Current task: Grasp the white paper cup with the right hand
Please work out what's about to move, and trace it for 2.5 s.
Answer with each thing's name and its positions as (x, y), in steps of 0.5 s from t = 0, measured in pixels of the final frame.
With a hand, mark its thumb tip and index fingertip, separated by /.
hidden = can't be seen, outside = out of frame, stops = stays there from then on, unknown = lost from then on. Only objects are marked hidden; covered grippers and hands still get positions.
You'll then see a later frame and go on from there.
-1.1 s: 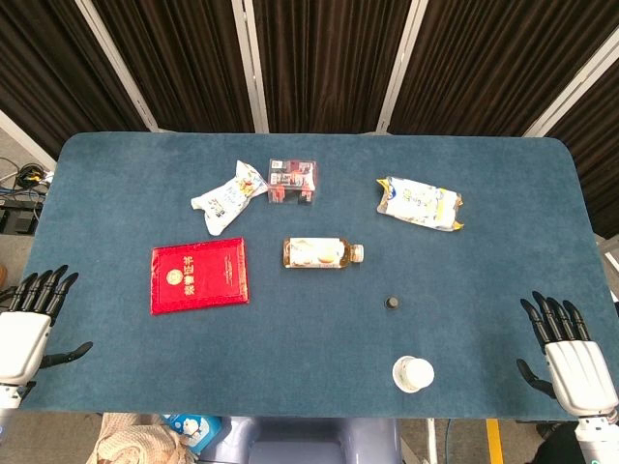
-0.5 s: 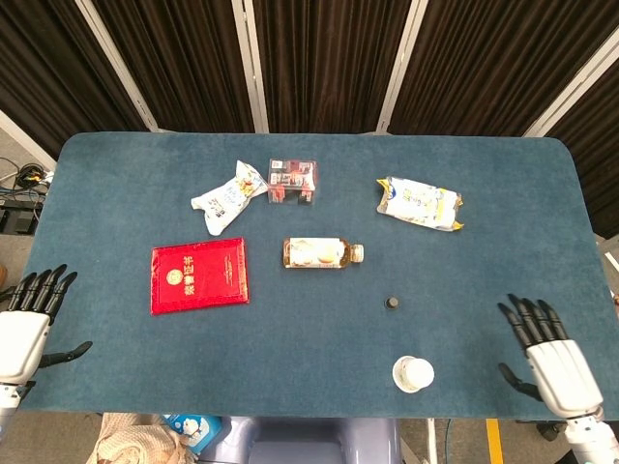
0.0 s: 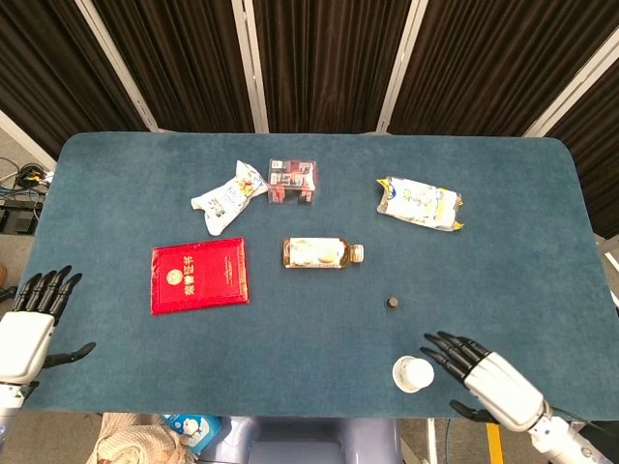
white paper cup: (413, 374) (413, 374) (413, 375) (421, 385) (412, 347) (399, 319)
right robot hand: (451, 402)/(421, 349) (439, 409)/(403, 359) (434, 400)/(407, 362) (429, 401)/(417, 376) (422, 367)/(410, 339) (405, 336)/(397, 310)

